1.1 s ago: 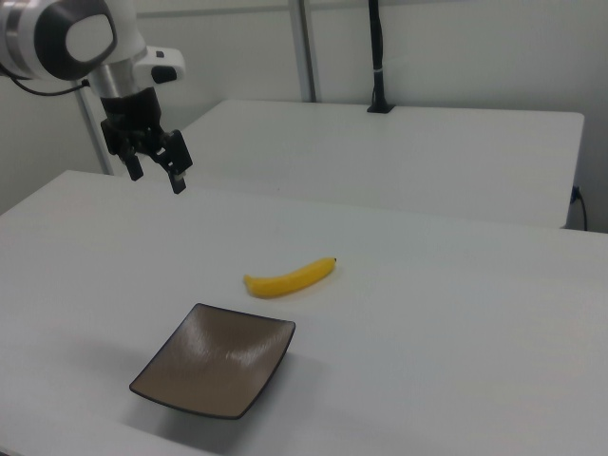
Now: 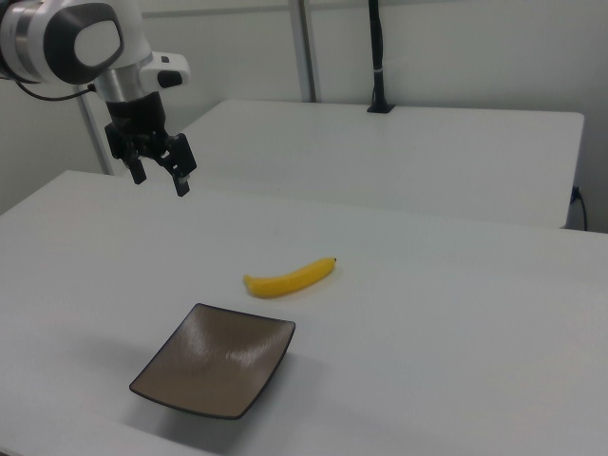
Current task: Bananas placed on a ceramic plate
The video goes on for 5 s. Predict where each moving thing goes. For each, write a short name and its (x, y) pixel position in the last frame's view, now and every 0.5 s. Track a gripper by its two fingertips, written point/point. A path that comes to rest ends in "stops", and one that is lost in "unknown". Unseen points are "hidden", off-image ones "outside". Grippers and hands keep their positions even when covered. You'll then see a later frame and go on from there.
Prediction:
yellow banana: (290, 281) (290, 281) (290, 281) (290, 281) (290, 281) (290, 281) (290, 281) (290, 281) (290, 281) (291, 274) (267, 264)
gripper: (183, 194)/(144, 184) (187, 201)/(148, 190) (223, 211)/(191, 194) (282, 213)/(258, 191) (308, 246)/(286, 224) (314, 274)/(293, 252) (314, 286)/(294, 263) (312, 287)/(292, 264) (311, 290)/(295, 271) (309, 287)/(301, 278) (307, 254)/(299, 246)

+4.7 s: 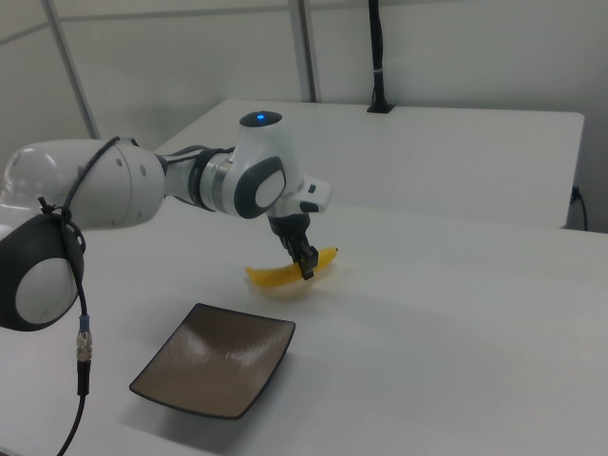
yellow banana: (292, 272) (251, 260) (211, 248) (203, 280) (206, 328) (211, 348) (211, 356) (211, 362) (216, 370) stops
gripper: (310, 279)/(302, 270) (294, 239)/(286, 230) (239, 244)/(229, 237) (210, 291)/(199, 284) (232, 335)/(221, 325) (239, 355)/(228, 345) (239, 363)/(228, 354) (239, 366)/(227, 357) (246, 367)/(221, 345) (247, 289)/(216, 269) (205, 206)/(172, 190)

